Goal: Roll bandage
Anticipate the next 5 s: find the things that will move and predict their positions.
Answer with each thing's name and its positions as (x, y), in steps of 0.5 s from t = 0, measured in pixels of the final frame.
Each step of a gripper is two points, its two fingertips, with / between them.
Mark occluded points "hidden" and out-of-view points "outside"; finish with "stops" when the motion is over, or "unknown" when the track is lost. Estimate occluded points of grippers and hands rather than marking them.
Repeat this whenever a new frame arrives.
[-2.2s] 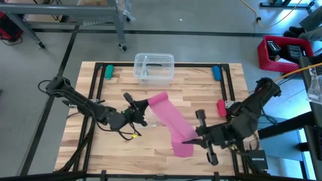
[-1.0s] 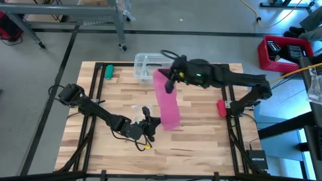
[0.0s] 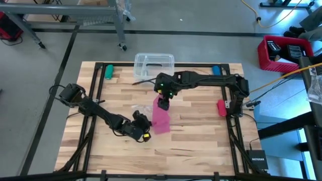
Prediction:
pink bandage: (161, 116) (161, 119) (160, 122) (163, 121) (168, 121) (168, 120) (168, 120) (168, 121) (168, 122) (167, 125) (164, 115)
robot's left gripper: (153, 123)/(153, 124) (154, 125)/(155, 126) (155, 125)/(155, 126) (157, 123)/(157, 124) (160, 119)/(160, 120) (160, 120)/(160, 120) (160, 120)/(160, 121) (159, 121)/(159, 122) (159, 121)/(160, 122) (159, 122)/(159, 122) (158, 127)/(158, 127)
robot's right gripper: (158, 103)/(160, 96) (156, 106)/(156, 100) (174, 109)/(175, 103) (188, 129)/(186, 120) (181, 134)/(181, 125) (178, 132)/(178, 126) (177, 130)/(177, 125) (178, 130)/(178, 124) (174, 131)/(174, 127) (171, 139)/(171, 138) (166, 101)/(166, 101)

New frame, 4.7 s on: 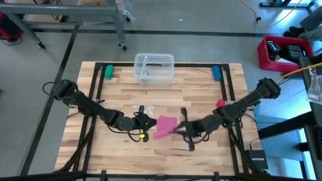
pink bandage: (166, 127) (165, 112) (171, 118) (173, 121) (169, 120) (167, 118) (168, 117) (168, 117) (168, 117) (166, 120) (166, 116)
robot's left gripper: (159, 122)/(159, 122) (157, 132)/(157, 133) (154, 143)/(154, 144) (156, 142)/(156, 142) (157, 133)/(157, 133) (159, 126)/(159, 126) (159, 124)/(159, 124) (159, 124)/(159, 124) (160, 124)/(160, 125) (155, 129)/(155, 130) (157, 121)/(157, 121)
robot's right gripper: (168, 131)/(168, 131) (166, 85)/(166, 85) (171, 84)/(173, 79) (184, 93)/(186, 83) (192, 113)/(193, 102) (181, 127)/(180, 116) (175, 131)/(174, 120) (168, 128)/(167, 121) (168, 124)/(168, 123) stops

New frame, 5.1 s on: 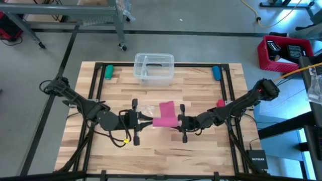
pink bandage: (167, 115) (167, 115) (167, 115) (167, 115) (167, 115) (168, 113) (171, 113) (174, 114) (175, 115) (169, 114) (165, 112)
robot's left gripper: (157, 120)/(157, 120) (157, 119)/(158, 120) (158, 119)/(158, 120) (158, 119)/(158, 119) (158, 117)/(158, 118) (154, 100)/(154, 101) (152, 86)/(152, 87) (153, 86)/(153, 87) (156, 88)/(156, 89) (159, 90)/(160, 90) (165, 104)/(166, 104)
robot's right gripper: (166, 125)/(166, 122) (169, 128)/(168, 117) (174, 125)/(174, 116) (169, 127)/(168, 118) (169, 124)/(168, 124) (174, 138)/(174, 138) (179, 152)/(179, 151) (186, 148)/(186, 148) (182, 145)/(182, 145) (169, 132)/(169, 131) (160, 97)/(160, 97)

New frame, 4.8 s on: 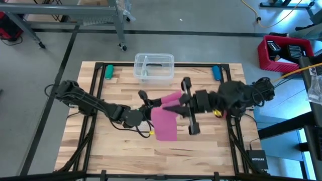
pink bandage: (166, 116) (164, 106) (165, 109) (166, 111) (165, 113) (164, 118) (164, 129) (165, 129) (165, 129) (163, 130) (164, 126)
robot's left gripper: (164, 97)/(164, 98) (165, 113)/(165, 113) (164, 120)/(164, 120) (164, 123)/(164, 124) (162, 126)/(162, 126) (161, 126)/(161, 126) (161, 125)/(161, 126) (164, 125)/(164, 126) stops
robot's right gripper: (165, 110)/(165, 110) (159, 84)/(159, 83) (161, 72)/(161, 72) (160, 84)/(161, 81) (164, 94)/(166, 84) (167, 97)/(168, 88) (182, 112)/(181, 103) (189, 120)/(188, 108) (171, 133)/(169, 122) (169, 127)/(168, 124) (168, 119)/(168, 119)

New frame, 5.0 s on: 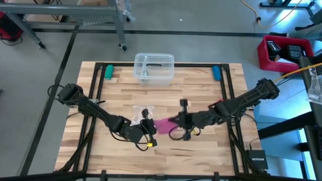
pink bandage: (164, 126) (165, 127) (167, 129) (166, 133) (166, 125) (166, 126) (165, 127) (164, 130) (165, 130) stops
robot's left gripper: (164, 125)/(164, 126) (163, 129)/(163, 129) (162, 142)/(162, 143) (159, 125)/(159, 126) (158, 119)/(158, 120) (158, 119)/(158, 120) (157, 126)/(157, 126) (149, 148)/(149, 149) (153, 139)/(153, 139) (156, 130)/(156, 131) (156, 130)/(156, 130)
robot's right gripper: (168, 119)/(168, 119) (174, 96)/(174, 96) (185, 97)/(186, 91) (188, 117)/(187, 107) (177, 123)/(176, 113) (168, 124)/(168, 114) (165, 114)/(165, 114) (169, 100)/(169, 100) (167, 111)/(167, 110) (172, 118)/(172, 110) (177, 116)/(176, 105)

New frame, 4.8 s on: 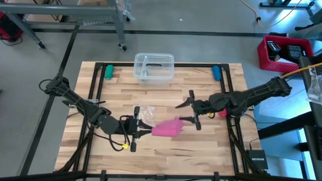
pink bandage: (168, 128) (166, 128) (165, 129) (165, 129) (165, 128) (165, 128) (165, 128) (165, 129) (166, 128) (164, 125) (163, 123)
robot's left gripper: (156, 130)/(156, 131) (156, 129)/(156, 130) (156, 129)/(156, 130) (156, 129)/(156, 130) (156, 128)/(156, 129) (156, 127)/(156, 128) (156, 127)/(156, 128) (156, 127)/(156, 128) (157, 126)/(157, 126) (154, 120)/(154, 120) (154, 119)/(154, 119)
robot's right gripper: (177, 118)/(175, 108) (183, 121)/(181, 109) (175, 129)/(174, 117) (176, 127)/(175, 115) (178, 131)/(176, 119) (175, 132)/(174, 119) (175, 130)/(174, 118) (172, 131)/(171, 119) (172, 131)/(171, 120) (184, 116)/(185, 104) (183, 120)/(185, 111)

